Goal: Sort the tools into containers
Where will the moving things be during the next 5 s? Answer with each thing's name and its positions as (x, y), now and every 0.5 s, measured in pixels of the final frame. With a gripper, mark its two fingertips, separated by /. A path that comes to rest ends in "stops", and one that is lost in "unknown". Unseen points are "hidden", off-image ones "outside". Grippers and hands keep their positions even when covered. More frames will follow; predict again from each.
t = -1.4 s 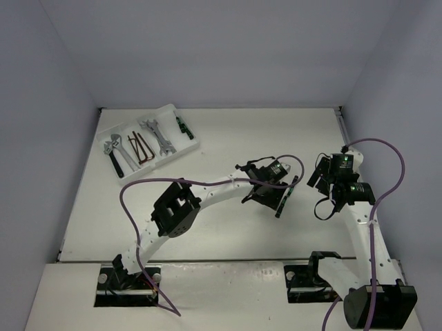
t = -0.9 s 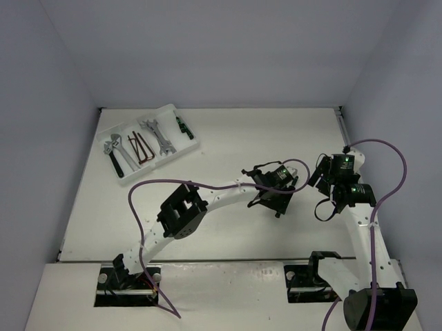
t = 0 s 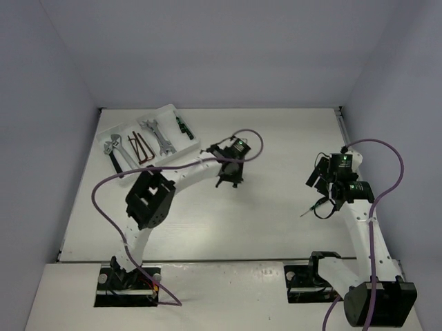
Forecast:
green and black screwdriver: (238, 174) hidden (178, 134) hidden hidden hidden hidden (178, 134) (178, 134) hidden hidden
green and black screwdriver: (314, 207) (320, 213) (321, 214) (320, 213) (319, 212) (289, 196) (260, 181) (260, 180) (258, 180) (216, 142) hidden
robot's left gripper: (237, 182)/(239, 182) (179, 128)/(181, 127) (177, 137)/(184, 135) (205, 129)/(217, 129) (206, 151)/(217, 151) (217, 154)/(227, 155) (234, 155)/(243, 154) (250, 161)/(259, 160) (254, 162)/(255, 162) (215, 127)/(217, 128) (194, 118)/(195, 120)
robot's right gripper: (312, 181)/(327, 190) (317, 186)/(330, 196) (328, 194)/(338, 206) (323, 208)/(329, 218) (321, 206)/(322, 207) (265, 169)/(266, 169) (253, 172)/(254, 171) (252, 171)/(253, 170) (250, 173)/(255, 170) (257, 171)/(272, 164) (258, 179)/(273, 173)

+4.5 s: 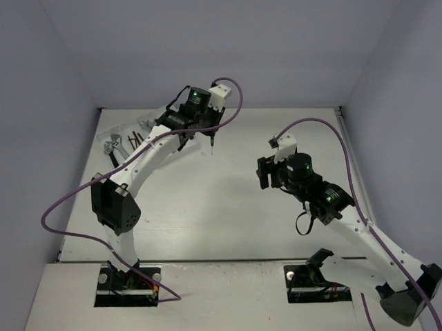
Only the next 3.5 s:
green and black screwdriver: (212, 139) hidden hidden hidden (168, 130) stops
robot's left gripper: (215, 127)/(217, 128) (194, 118)/(195, 120) (185, 109)/(185, 111) (186, 115)/(189, 127) (177, 97)/(190, 114) (117, 135)/(145, 138) (71, 194)/(101, 187) (70, 205)/(99, 196)
robot's right gripper: (257, 171)/(272, 164) (258, 179)/(273, 173) (256, 185)/(271, 178) (255, 186)/(270, 179) (262, 179)/(279, 173) (287, 164)/(316, 162) (303, 160)/(334, 162) (306, 161)/(337, 163)

